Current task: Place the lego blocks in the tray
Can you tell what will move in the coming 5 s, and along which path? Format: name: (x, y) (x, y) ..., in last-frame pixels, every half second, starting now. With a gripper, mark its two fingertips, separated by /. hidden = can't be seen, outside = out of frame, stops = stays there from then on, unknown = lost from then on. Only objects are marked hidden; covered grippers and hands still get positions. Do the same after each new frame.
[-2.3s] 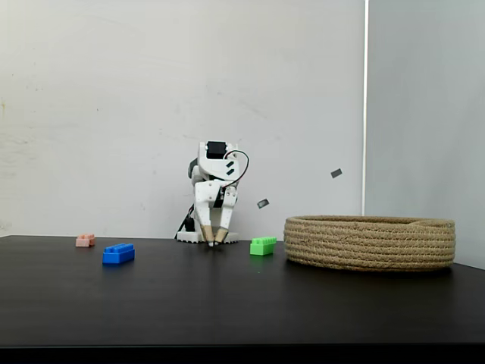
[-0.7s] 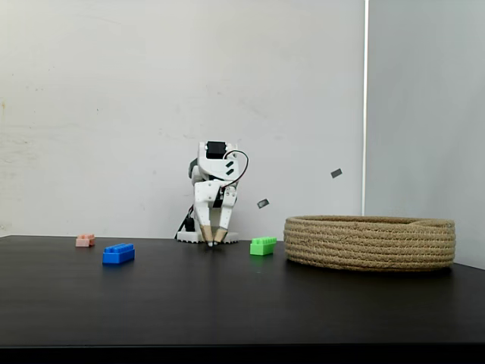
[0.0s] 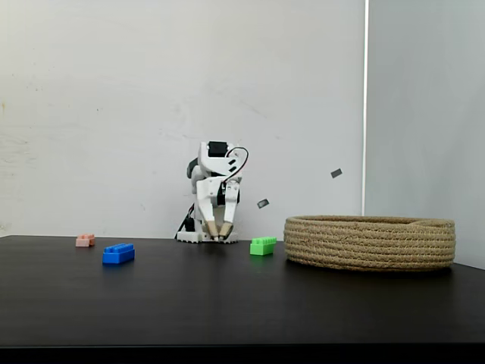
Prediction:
green lego block: (263, 246) (263, 246) (263, 246) (262, 246) (256, 245) (243, 207) (295, 192) (336, 189) hidden hidden hidden
gripper: (222, 254)/(222, 254) (244, 225)/(234, 208) (250, 242)/(235, 234) (256, 255)/(240, 252) (258, 269)/(251, 268) (244, 234)/(239, 232) (301, 178)/(302, 170) (343, 197)/(354, 168) (257, 193)/(251, 166) (154, 217)/(138, 190) (124, 246)/(105, 226)

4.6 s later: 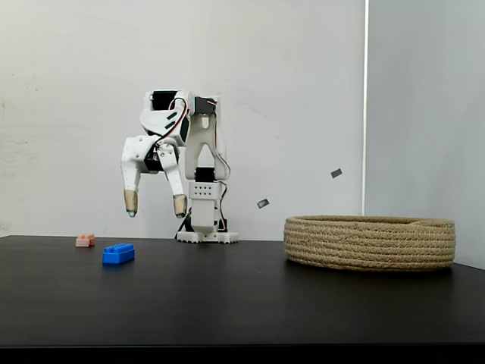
blue lego block: (118, 253) (118, 253) (119, 253) (116, 253) (149, 209) (287, 167) hidden hidden hidden hidden hidden
gripper: (146, 224)/(129, 199) (117, 248)/(97, 228) (117, 271)/(96, 258) (122, 279)/(117, 276) (137, 241)/(133, 235) (293, 178)/(293, 169) (333, 195)/(341, 177) (258, 167)/(250, 128) (126, 190)/(100, 162) (89, 225)/(70, 211) (76, 243)/(59, 234)

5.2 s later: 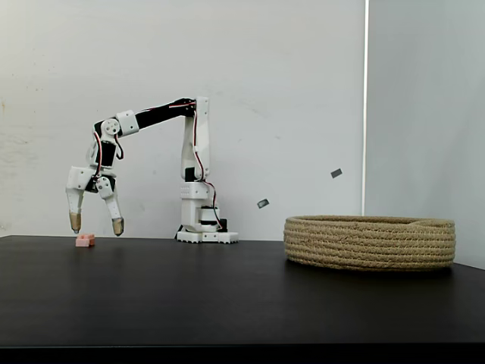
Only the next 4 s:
pink lego block: (85, 240) (85, 240) (77, 238) (104, 212) (200, 162) (306, 186) hidden hidden hidden
gripper: (72, 248)/(56, 241) (67, 259)/(53, 256) (61, 266)/(58, 265) (87, 227)/(82, 224) (212, 153)/(211, 144) (318, 191)/(320, 184) (290, 189)/(291, 157) (192, 217)/(192, 217) (205, 252)/(205, 252)

